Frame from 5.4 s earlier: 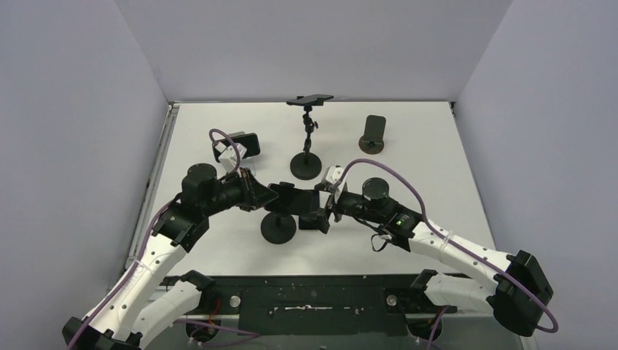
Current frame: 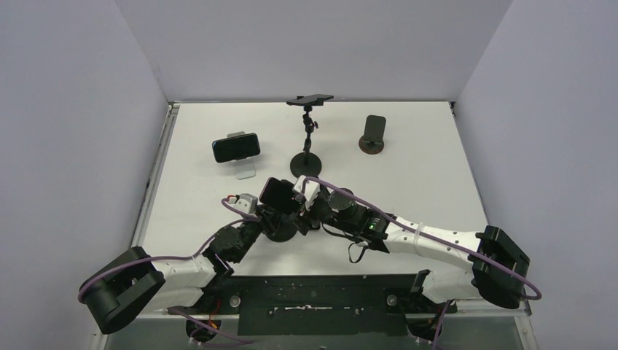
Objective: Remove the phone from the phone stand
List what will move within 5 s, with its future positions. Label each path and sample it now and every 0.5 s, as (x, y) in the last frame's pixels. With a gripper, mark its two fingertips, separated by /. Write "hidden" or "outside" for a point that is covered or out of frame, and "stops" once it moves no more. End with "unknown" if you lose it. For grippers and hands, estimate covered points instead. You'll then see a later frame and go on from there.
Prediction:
black phone with purple edge: (284, 198) (284, 196) (287, 191) (287, 192) (286, 198) (284, 203) (282, 206) stops
robot's left gripper: (278, 202)/(283, 204) (277, 203)/(283, 206) (276, 202)/(282, 204) (277, 203)/(282, 205) (271, 205)/(279, 208) (267, 203)/(280, 207) (256, 209)/(277, 213) (260, 216)/(279, 214) (255, 224)/(278, 224) (260, 232)/(263, 232) (271, 232)/(271, 232)
robot's right gripper: (287, 215)/(299, 193) (285, 216)/(301, 195) (285, 207)/(305, 191) (285, 210)/(305, 193) (284, 217)/(302, 198) (284, 222)/(302, 201) (284, 226)/(301, 204) stops

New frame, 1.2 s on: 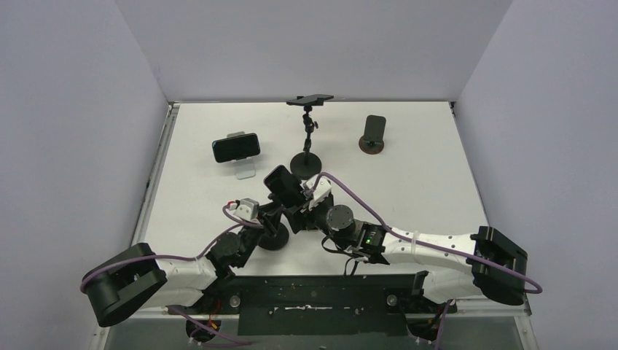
black phone with purple edge: (288, 189) (286, 195) (285, 201) (283, 204) (281, 207) (281, 209) (282, 210) (282, 210) (281, 210) (281, 207) (283, 203)
robot's left gripper: (276, 202)/(282, 204) (276, 204)/(282, 206) (263, 201)/(276, 204) (263, 203)/(280, 208) (256, 212)/(277, 213) (259, 217)/(279, 216) (253, 229)/(274, 228) (263, 235)/(264, 235) (271, 228)/(272, 228) (275, 225)/(275, 225) (279, 219)/(279, 218)
robot's right gripper: (285, 207)/(306, 191) (284, 213)/(304, 195) (285, 221)/(303, 200) (284, 223)/(301, 202) (284, 226)/(301, 204) (285, 228)/(301, 206) (286, 229)/(301, 206) (286, 229)/(301, 206) (285, 229)/(300, 206) (284, 226)/(300, 204) (284, 220)/(304, 202)

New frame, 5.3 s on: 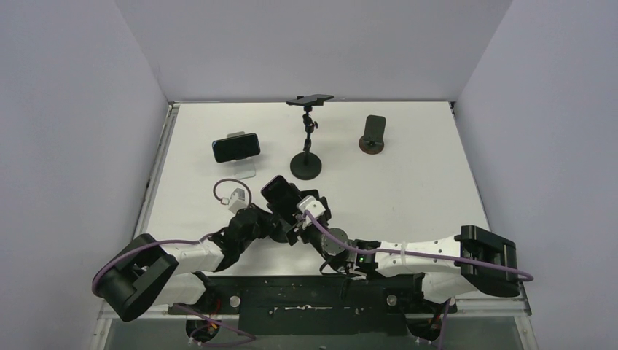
robot's right gripper: (283, 216)/(304, 200) (282, 211)/(305, 198) (280, 206)/(305, 198) (279, 205)/(304, 199) (275, 213)/(303, 203) (272, 223)/(302, 208) (275, 216)/(306, 200) (264, 208)/(295, 190) (265, 208)/(296, 188) (270, 206)/(293, 191) (274, 196)/(297, 184)

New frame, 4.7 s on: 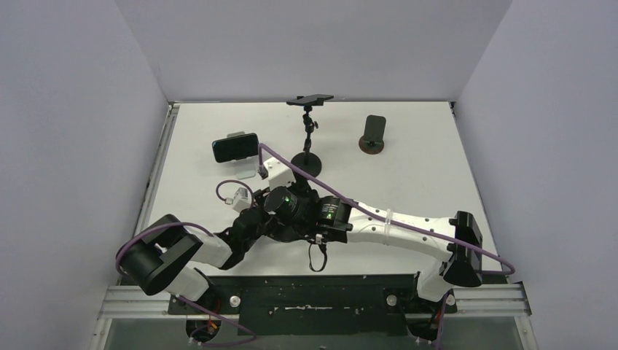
black phone with purple edge: (286, 202) (287, 195) (290, 189) (294, 189) (298, 189) stops
black round-base clamp stand: (285, 218) (288, 215) (292, 213) (297, 212) stops
robot's left gripper: (283, 216)/(284, 216) (286, 213)/(287, 212) (287, 213)/(287, 212) (280, 225)/(281, 224) (259, 238)/(262, 237) (257, 223)/(275, 221) (281, 215)/(295, 222) (295, 218)/(299, 222) stops
robot's right gripper: (271, 202)/(294, 188) (277, 186)/(300, 177) (281, 183)/(303, 177) (289, 181)/(310, 177) (284, 190)/(306, 183) (286, 194)/(308, 185) (289, 195)/(310, 185) (288, 195)/(309, 185) (287, 196)/(308, 186) (284, 198)/(311, 185) (300, 199)/(326, 188)

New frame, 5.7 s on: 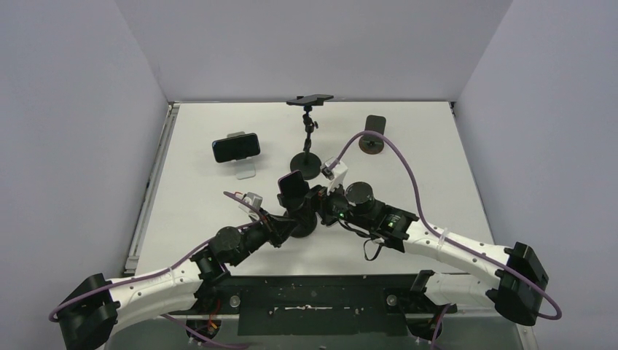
robot's left gripper: (298, 219)/(299, 219) (300, 221)/(301, 222) (299, 222)/(301, 223) (290, 220)/(301, 227) (264, 202)/(283, 211) (270, 176)/(286, 178) (281, 182)/(291, 185) (289, 185)/(294, 188) stops

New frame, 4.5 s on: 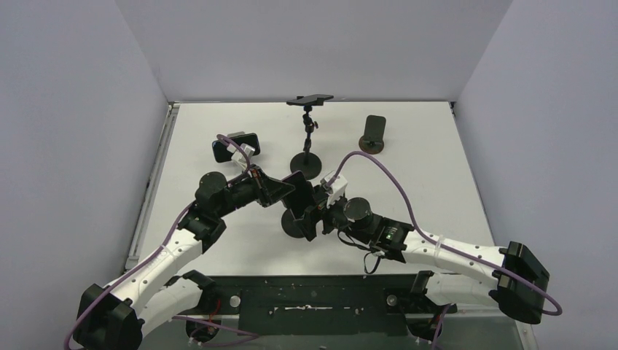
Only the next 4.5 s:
robot's left gripper: (293, 185)/(294, 186) (292, 185)/(293, 186) (292, 185)/(293, 186) (292, 185)/(294, 186) (292, 185)/(293, 186) (278, 183)/(289, 187) (277, 194)/(288, 198) (285, 201)/(292, 204) stops

